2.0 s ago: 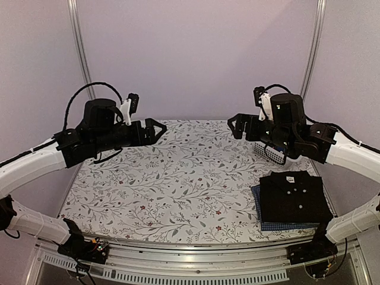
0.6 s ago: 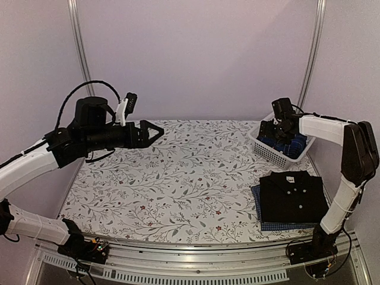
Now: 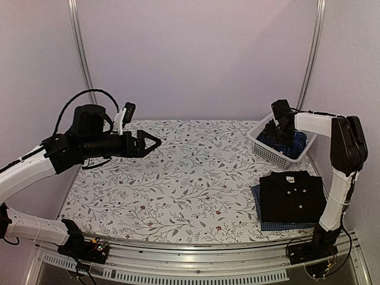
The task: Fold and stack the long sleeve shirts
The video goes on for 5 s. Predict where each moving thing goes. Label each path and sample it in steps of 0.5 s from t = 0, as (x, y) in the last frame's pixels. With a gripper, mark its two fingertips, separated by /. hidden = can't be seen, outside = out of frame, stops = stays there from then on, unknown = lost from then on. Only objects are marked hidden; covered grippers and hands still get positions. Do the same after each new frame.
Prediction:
blue plaid shirt: (283, 142) (283, 142) (282, 141) (273, 126) (247, 106) (187, 127) (187, 183) (187, 183) (187, 183) (187, 183) (186, 178)
robot's left gripper: (143, 143)/(160, 142) (146, 146)/(164, 144) (147, 143)/(166, 138) (145, 132)/(164, 126) (143, 129)/(161, 123) (136, 128)/(154, 124) (140, 158)/(158, 155) (161, 196)/(174, 197) (178, 210)/(192, 213) (181, 215)/(188, 218) (185, 197)/(185, 197)
robot's right gripper: (268, 137)/(286, 142) (274, 142)/(288, 145) (279, 139)/(279, 139) (278, 106)/(278, 106) (248, 67)/(248, 67) (203, 71)/(203, 71) (204, 149)/(220, 145) (218, 200)/(231, 194) (214, 217)/(226, 213) (213, 204)/(213, 204) (206, 180)/(206, 180)

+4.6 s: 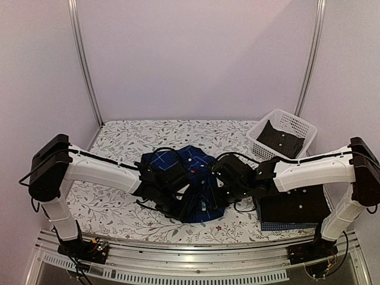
blue plaid shirt: (187, 183) (185, 177) (184, 174) (182, 172) (178, 164) (175, 159) (173, 150) (175, 116) (181, 115) (183, 161) (187, 181)
robot's left gripper: (182, 215)/(184, 216) (186, 188)/(186, 188) (179, 164)/(179, 164) (178, 159)/(178, 159) (170, 136)/(170, 136) (172, 128)/(172, 128) (166, 113)/(166, 113) (142, 48)/(143, 48) (120, 9)/(120, 9) (155, 106)/(155, 106) (153, 99)/(159, 96)
robot's right gripper: (210, 200)/(210, 200) (204, 175)/(204, 175) (198, 152)/(198, 152) (192, 129)/(194, 129) (201, 185)/(222, 172) (195, 185)/(218, 177) (208, 160)/(208, 160) (210, 84)/(210, 84) (211, 31)/(211, 31) (206, 116)/(206, 116) (207, 129)/(207, 129)

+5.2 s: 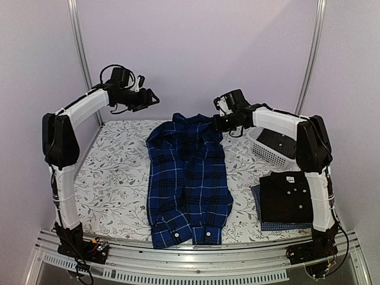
blue plaid shirt: (188, 181) (191, 181) (191, 180) (191, 180) (191, 180) (191, 180) (187, 180) (184, 173) (184, 170) (182, 170) (180, 171)
robot's left gripper: (147, 106)/(158, 101) (139, 157)/(150, 151) (143, 195)/(153, 191) (148, 212)/(156, 209) (148, 214)/(155, 211) (151, 218)/(152, 217) (140, 192)/(140, 192) (100, 125)/(100, 125) (104, 105)/(104, 105) (97, 98)/(97, 98) (98, 102)/(106, 96)
robot's right gripper: (214, 127)/(214, 127) (212, 127)/(222, 127) (210, 120)/(229, 118) (204, 139)/(224, 134) (209, 166)/(229, 160) (210, 172)/(231, 167) (211, 176)/(231, 171) (207, 184)/(227, 178) (204, 183)/(225, 177) (201, 189)/(222, 182) (200, 193)/(221, 185)

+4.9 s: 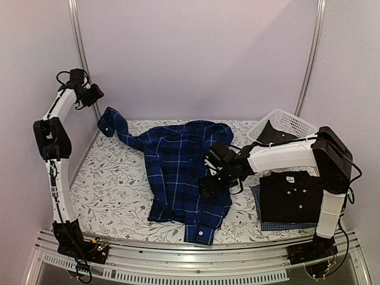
blue plaid shirt: (180, 171) (180, 172) (180, 172) (180, 172) (178, 172) (172, 173) (169, 174) (169, 174) (169, 174) (169, 172) (168, 171)
robot's left gripper: (97, 100)/(104, 95) (113, 127)/(123, 119) (136, 167)/(145, 159) (149, 187)/(154, 180) (150, 189)/(150, 189) (125, 191)/(126, 190) (126, 187)/(135, 183) (133, 205)/(148, 203) (137, 202)/(137, 202) (132, 190)/(132, 190) (116, 183)/(116, 183)
robot's right gripper: (200, 193)/(221, 185) (199, 190)/(220, 182) (196, 185)/(217, 177) (195, 183)/(216, 175) (194, 182)/(215, 175) (192, 184)/(213, 176) (181, 199)/(201, 187) (196, 209)/(216, 197) (200, 227)/(218, 216) (196, 222)/(203, 218) (200, 200)/(200, 199)

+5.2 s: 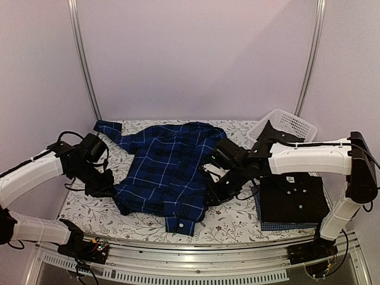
blue plaid shirt: (167, 170) (165, 176) (166, 178) (166, 175) (167, 169) (167, 163) stops
robot's left gripper: (112, 195)/(116, 193) (114, 188)/(122, 185) (138, 186)/(142, 184) (142, 180)/(146, 178) (140, 158)/(148, 154) (143, 162)/(150, 157) (145, 170)/(152, 164) (147, 168)/(154, 163) (154, 174)/(161, 169) stops
robot's right gripper: (204, 205)/(209, 203) (198, 201)/(212, 196) (193, 182)/(204, 180) (192, 161)/(202, 160) (194, 153)/(209, 150) (170, 175)/(187, 165) (167, 205)/(181, 198) (166, 219)/(181, 210) (175, 214)/(177, 213) (168, 213)/(179, 206) (164, 220)/(175, 212)

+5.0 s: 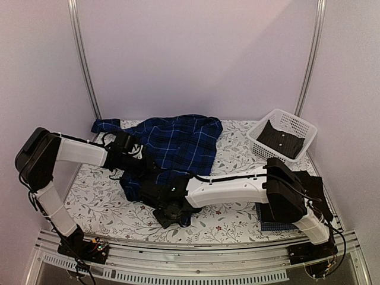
blue plaid shirt: (167, 161) (166, 162) (165, 163) (174, 161) (173, 165) (172, 168) (171, 171) stops
robot's left gripper: (155, 176)/(162, 171) (154, 179)/(161, 174) (151, 187)/(158, 183) (146, 197)/(153, 193) (144, 204)/(152, 200) (143, 208)/(150, 203) (139, 206)/(147, 201) (148, 175)/(156, 170) (142, 172)/(149, 167) (137, 177)/(143, 171) (138, 161)/(145, 155)
robot's right gripper: (164, 220)/(175, 212) (172, 214)/(172, 214) (190, 162)/(190, 162) (257, 94)/(258, 94) (276, 80)/(276, 80) (273, 75)/(273, 75) (228, 98)/(230, 98) (217, 154)/(220, 153) (228, 154)/(232, 154) (226, 151)/(231, 151) (218, 148)/(227, 147)

